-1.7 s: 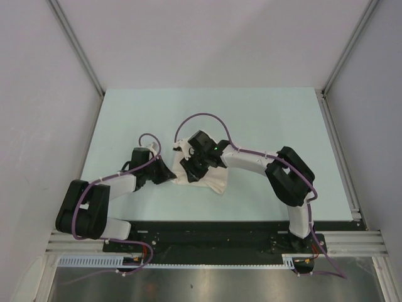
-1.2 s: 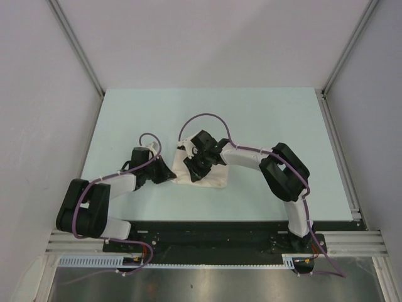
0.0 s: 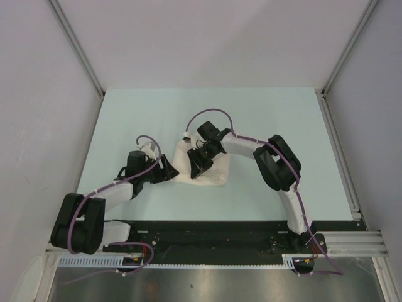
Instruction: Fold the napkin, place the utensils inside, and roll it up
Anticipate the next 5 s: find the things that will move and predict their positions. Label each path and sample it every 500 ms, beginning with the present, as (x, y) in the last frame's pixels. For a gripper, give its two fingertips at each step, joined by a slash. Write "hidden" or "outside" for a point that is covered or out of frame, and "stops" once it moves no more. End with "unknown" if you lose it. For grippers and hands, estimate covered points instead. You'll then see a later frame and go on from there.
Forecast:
robot's left gripper: (166, 175)/(178, 172) (169, 172)/(177, 170) (173, 171)/(176, 170) (176, 169)/(176, 169) stops
robot's right gripper: (193, 178)/(195, 176) (193, 178)/(195, 177) (193, 177)/(195, 176) (196, 175)/(201, 172) (206, 182)/(212, 179) (213, 177)/(220, 175) (210, 174)/(217, 173) (217, 176)/(224, 175) (219, 175)/(226, 174) (197, 179)/(205, 169) (194, 183)/(200, 171)

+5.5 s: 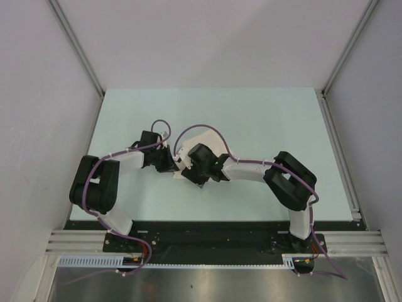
robot's left gripper: (178, 170)/(178, 170) (179, 170)/(179, 170) (179, 170)/(179, 170) (179, 170)/(179, 170) (177, 169)/(183, 167) (168, 170)/(180, 167) (179, 174)/(188, 173) (184, 175)/(184, 175) (186, 173)/(187, 173) stops
robot's right gripper: (195, 181)/(201, 171) (194, 183)/(200, 171) (194, 183)/(200, 169) (191, 179)/(196, 167) (194, 177)/(196, 174) (197, 183)/(198, 182) (197, 182)/(198, 181) (195, 180)/(199, 180) (207, 172)/(217, 164) (212, 182)/(223, 171) (215, 183)/(225, 173)

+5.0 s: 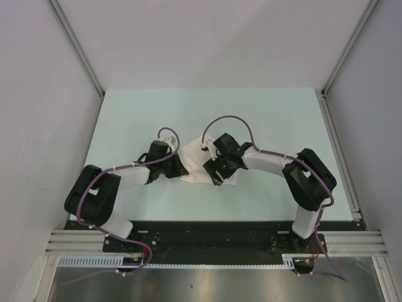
white cloth napkin: (209, 160) (209, 160) (209, 161) (209, 161) (209, 161) (207, 163) (206, 166) (205, 167) stops
robot's left gripper: (187, 173)/(188, 173) (188, 172)/(188, 172) (189, 171)/(189, 171) (189, 171)/(189, 171) (189, 171)/(189, 171) (182, 167)/(191, 165) (169, 169)/(180, 166) (175, 174)/(182, 173) (180, 175)/(180, 175) stops
robot's right gripper: (215, 183)/(225, 173) (217, 184)/(223, 179) (214, 177)/(225, 168) (196, 183)/(203, 169) (198, 184)/(204, 173) (199, 179)/(202, 174) (197, 183)/(198, 181) (194, 185)/(196, 184) (193, 185)/(199, 181) (192, 183)/(200, 171) (194, 189)/(201, 177)

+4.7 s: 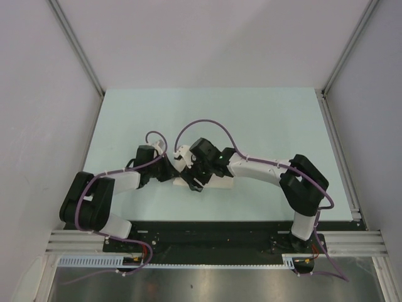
white cloth napkin: (203, 169) (203, 169) (204, 170) (205, 172) (205, 174) (205, 174) (205, 174) (205, 175) (205, 176) (205, 179) (205, 180)
robot's left gripper: (180, 175)/(180, 175) (181, 173)/(181, 173) (172, 169)/(178, 166) (168, 174)/(176, 171) (174, 170)/(180, 167) (178, 169)/(178, 169) (179, 169)/(179, 169) (179, 168)/(179, 168) (175, 168)/(180, 165) (172, 169)/(176, 167) (176, 173)/(180, 171)
robot's right gripper: (192, 188)/(199, 175) (195, 190)/(201, 179) (195, 184)/(197, 181) (193, 185)/(195, 184) (192, 186)/(194, 185) (191, 184)/(197, 180) (187, 187)/(194, 176) (190, 186)/(194, 180) (191, 184)/(192, 183) (190, 190)/(191, 189) (191, 188)/(192, 188)

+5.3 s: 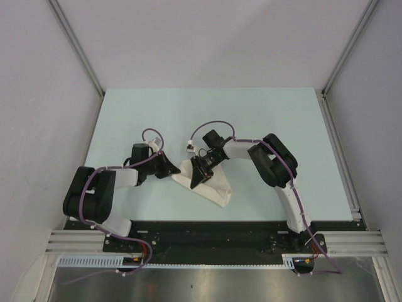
robot's left gripper: (180, 171)/(180, 171) (181, 170)/(181, 170) (182, 170)/(182, 170) (182, 169)/(182, 169) (172, 158)/(181, 154) (178, 164)/(185, 162) (182, 168)/(182, 168) (181, 170)/(181, 170) (183, 168)/(183, 168) (185, 166)/(185, 166) (182, 161)/(190, 157)
robot's right gripper: (192, 187)/(193, 187) (190, 175)/(197, 171) (187, 187)/(195, 176) (193, 189)/(197, 182) (195, 187)/(197, 185) (195, 186)/(198, 185) (193, 187)/(198, 185) (189, 179)/(197, 171) (189, 187)/(197, 176) (192, 188)/(199, 177) (196, 183)/(201, 177)

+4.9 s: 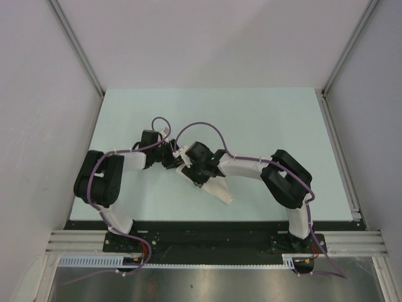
white cloth napkin: (206, 181) (207, 179) (208, 178) (209, 177) (210, 176) (211, 175) (212, 174) (213, 173) (213, 172) (213, 170) (214, 168)
robot's left gripper: (183, 164)/(189, 161) (178, 160)/(187, 156) (185, 161)/(186, 161) (187, 161)/(187, 161) (188, 158)/(188, 158) (184, 156)/(191, 152) (183, 157)/(190, 154) (189, 155)/(189, 155) (190, 152)/(190, 152) (191, 151)/(192, 150) (187, 149)/(193, 146)
robot's right gripper: (196, 184)/(201, 177) (197, 180)/(201, 176) (197, 178)/(201, 176) (199, 167)/(207, 163) (189, 184)/(195, 177) (194, 181)/(201, 175) (196, 177)/(203, 172) (197, 173)/(205, 165) (202, 174)/(208, 165) (205, 173)/(211, 164) (206, 169)/(209, 166)

